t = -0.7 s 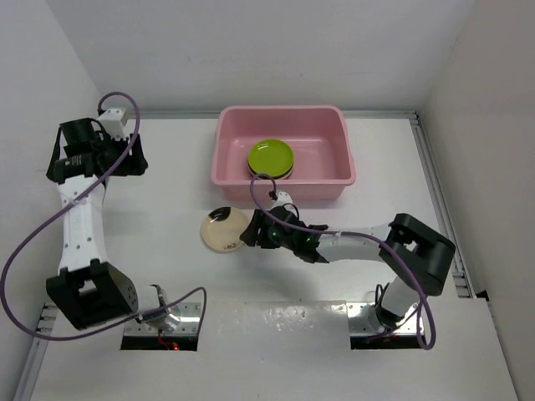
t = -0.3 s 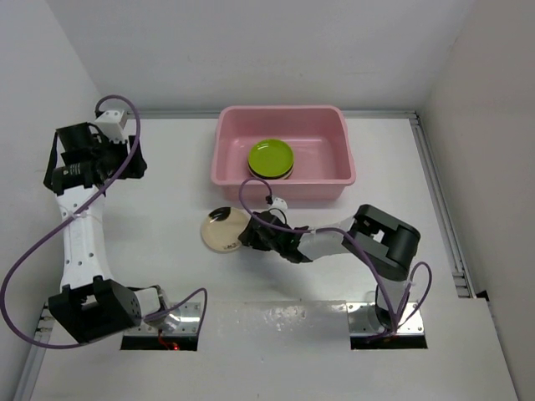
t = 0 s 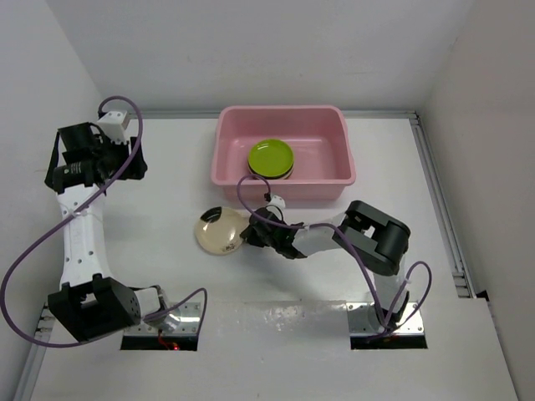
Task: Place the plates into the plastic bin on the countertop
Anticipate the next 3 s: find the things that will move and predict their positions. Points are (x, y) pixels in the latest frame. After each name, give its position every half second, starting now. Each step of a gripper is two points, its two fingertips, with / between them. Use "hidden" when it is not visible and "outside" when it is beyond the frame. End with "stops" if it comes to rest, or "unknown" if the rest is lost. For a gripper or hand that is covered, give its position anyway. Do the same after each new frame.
cream plate with dark patch: (221, 231) (195, 232) (255, 161) (271, 155) stops
robot's left gripper: (124, 164)/(146, 166) (120, 164)/(142, 166) (116, 156)/(138, 159) (119, 153)/(140, 155) (121, 153)/(142, 155) (145, 148)/(165, 153) (163, 154)/(182, 161)
robot's right gripper: (245, 234)/(245, 234) (221, 226)/(221, 226) (281, 139)/(281, 139) (293, 155)/(295, 156) (285, 145)/(308, 148) (378, 167)/(409, 177) (394, 215)/(421, 235)

